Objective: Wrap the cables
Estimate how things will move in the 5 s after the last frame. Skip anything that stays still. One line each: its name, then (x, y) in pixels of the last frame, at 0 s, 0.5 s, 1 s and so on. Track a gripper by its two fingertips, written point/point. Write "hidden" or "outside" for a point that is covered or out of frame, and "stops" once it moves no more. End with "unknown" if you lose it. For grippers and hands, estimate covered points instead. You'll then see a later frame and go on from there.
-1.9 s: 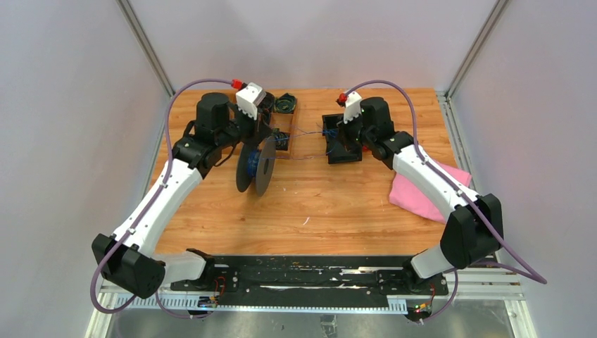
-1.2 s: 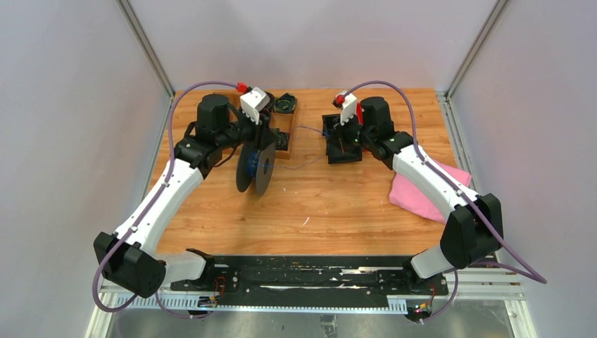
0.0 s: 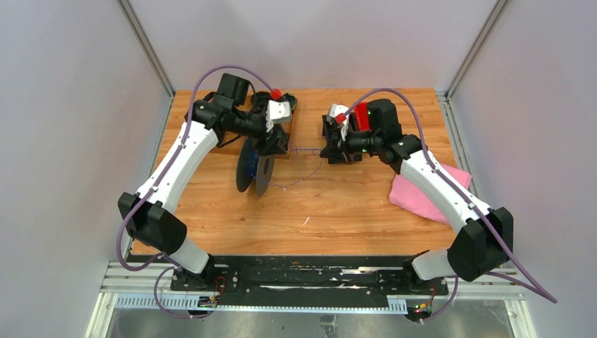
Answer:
thin blue cable: (303, 165) (302, 168) (302, 169) (302, 168) (305, 160) (307, 154) (306, 152) (304, 150) (301, 145) (301, 144) (308, 153)
robot's left gripper: (286, 137)/(287, 152) (285, 141)/(283, 155) (293, 147)/(291, 158) (292, 153)/(292, 153) (278, 132)/(278, 132) (265, 122)/(265, 122) (257, 116)/(257, 116) (247, 100)/(247, 100) (236, 83)/(236, 83) (262, 86)/(262, 86) (285, 107)/(286, 107)
robot's right gripper: (320, 155)/(320, 154) (319, 159)/(319, 158) (318, 160)/(318, 159) (320, 158)/(320, 157) (329, 150)/(329, 150) (334, 146)/(335, 146) (336, 145)/(337, 145) (336, 145)/(337, 145) (337, 147)/(337, 147) (335, 149)/(335, 149) (333, 151)/(334, 150)

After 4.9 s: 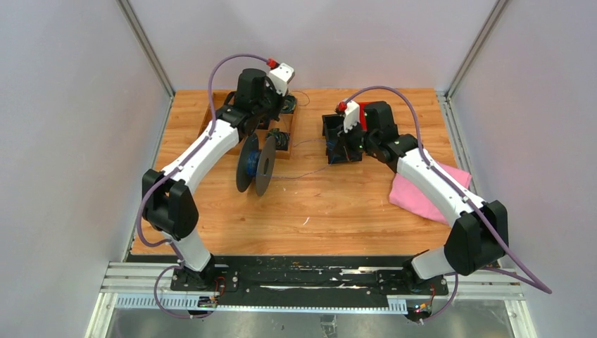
thin blue cable: (308, 152) (310, 160) (314, 164) (314, 164) (314, 164) (314, 164) (314, 164) (314, 164) (314, 164) (314, 164) (323, 146)
robot's left gripper: (284, 105)/(285, 105) (282, 107)/(294, 115) (246, 109)/(265, 124) (238, 132)/(257, 148) (241, 130)/(259, 144) (244, 132)/(258, 143) (247, 135)/(256, 142) (248, 136)/(256, 142) (250, 137)/(254, 140) (254, 139)/(255, 139) (254, 143)/(254, 143)
robot's right gripper: (334, 150)/(334, 150) (335, 150)/(336, 150) (336, 151)/(336, 151) (336, 151)/(336, 151) (336, 152)/(336, 151) (336, 152)/(336, 151) (335, 152)/(336, 152) (335, 152)/(336, 152) (335, 152)/(336, 152) (335, 152)/(336, 152) (347, 129)/(348, 129)

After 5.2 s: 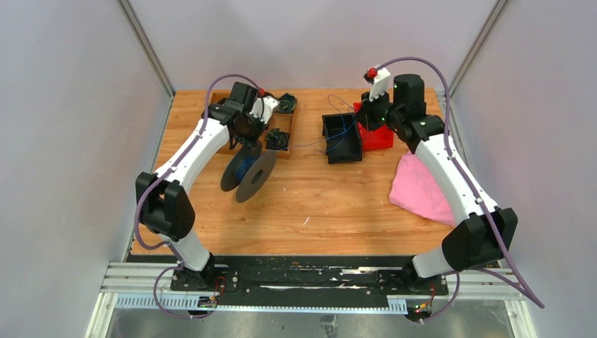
black spool with blue core: (248, 171) (264, 166) (276, 147) (286, 137) (284, 131) (288, 126) (287, 118) (285, 115) (285, 113) (283, 110) (274, 110)
thin blue cable: (326, 138) (334, 141) (339, 152) (339, 159) (316, 170) (314, 177) (311, 176) (306, 174) (302, 173) (300, 174) (300, 181)
robot's left gripper: (255, 145)/(255, 145) (268, 139)/(268, 139) (271, 117)/(272, 117) (278, 106)/(278, 106) (273, 99)/(273, 99) (273, 93)/(273, 93) (267, 88)/(267, 88) (265, 87)/(265, 87) (265, 86)/(265, 86) (261, 85)/(261, 85) (248, 83)/(248, 83)
robot's right gripper: (355, 117)/(355, 117) (372, 124)/(373, 124) (369, 146)/(370, 146) (360, 161)/(363, 159) (348, 151)/(355, 141) (310, 161)/(313, 152) (298, 172)/(299, 164) (310, 163)/(313, 153) (308, 176)/(309, 163) (304, 178)/(305, 167) (304, 179)/(304, 179)

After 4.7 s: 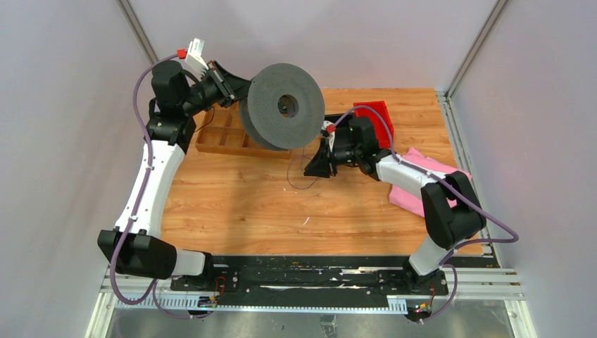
black spool with blue core: (282, 107) (266, 112) (258, 120) (260, 131) (264, 141) (273, 150) (277, 152) (281, 154) (282, 150) (278, 142) (267, 133)
thin blue cable: (300, 174) (300, 188) (299, 193) (294, 182) (309, 137) (320, 140) (320, 160) (320, 181) (321, 174) (316, 175) (307, 187)
robot's left gripper: (258, 84)/(258, 84) (238, 85)/(238, 85) (237, 99)/(237, 99) (250, 110)/(250, 110) (262, 115)/(262, 115) (272, 125)/(273, 126) (279, 127)/(279, 127) (279, 128)/(279, 128) (277, 124)/(277, 124) (278, 119)/(278, 120) (266, 111)/(266, 111)
robot's right gripper: (304, 173)/(304, 170) (295, 188)/(295, 187) (275, 185)/(275, 184) (266, 164)/(266, 163) (284, 127)/(285, 126) (299, 119)/(300, 119) (307, 129)/(307, 129) (319, 127)/(324, 123) (333, 131)/(340, 125) (323, 151)/(330, 145) (321, 160)/(321, 160)

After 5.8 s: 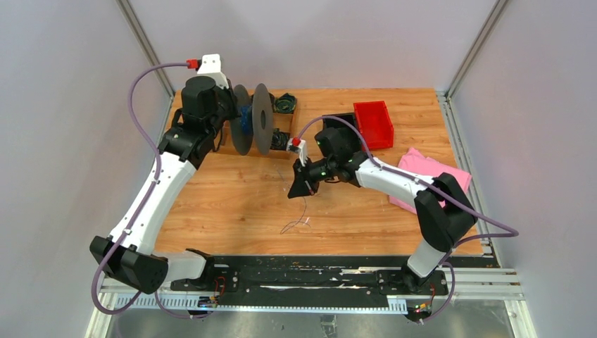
black spool with blue core: (251, 120) (244, 126) (250, 132) (266, 145) (275, 153) (281, 153) (280, 152) (276, 149) (267, 141) (257, 133) (249, 135)
thin blue cable: (294, 204) (289, 203) (292, 180) (316, 154) (328, 142) (334, 132) (332, 135) (323, 144) (300, 161) (276, 178) (261, 184)
robot's left gripper: (235, 96)/(235, 96) (231, 102)/(231, 102) (244, 107)/(244, 107) (268, 121)/(268, 121) (279, 130)/(279, 130) (280, 129)/(281, 129) (277, 128)/(277, 128) (267, 121)/(267, 121) (256, 109)/(256, 109) (238, 106)/(238, 106) (231, 111)/(231, 111)
robot's right gripper: (288, 196)/(288, 196) (270, 198)/(270, 197) (269, 168)/(269, 167) (282, 139)/(283, 139) (296, 134)/(296, 133) (316, 134)/(316, 133) (325, 139)/(326, 139) (325, 149)/(325, 149) (314, 162)/(314, 162) (284, 175)/(284, 175) (264, 183)/(264, 182)

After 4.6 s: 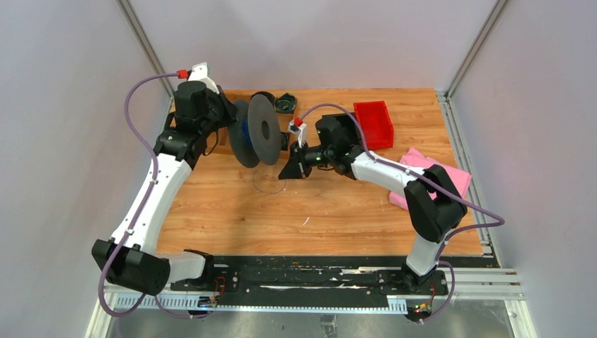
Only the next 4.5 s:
black spool with blue core: (255, 131) (249, 136) (248, 136) (249, 135) (256, 137) (261, 139) (264, 142) (270, 146) (276, 150) (278, 154)
thin blue cable: (269, 183) (262, 184) (267, 182) (273, 174) (278, 162) (283, 151) (284, 142) (279, 142) (275, 147) (275, 150)
robot's left gripper: (235, 106)/(235, 106) (232, 112)/(232, 112) (233, 108)/(233, 108) (237, 108)/(237, 108) (248, 109)/(249, 109) (257, 111)/(257, 111) (263, 119)/(263, 119) (270, 121)/(271, 121) (276, 124)/(276, 125) (278, 128)/(278, 128)
robot's right gripper: (279, 178)/(279, 177) (262, 183)/(262, 182) (259, 180)/(259, 180) (257, 176)/(257, 175) (261, 155)/(261, 154) (269, 142)/(269, 142) (278, 132)/(278, 131) (289, 120)/(289, 119) (299, 120)/(299, 119) (307, 127)/(307, 127)

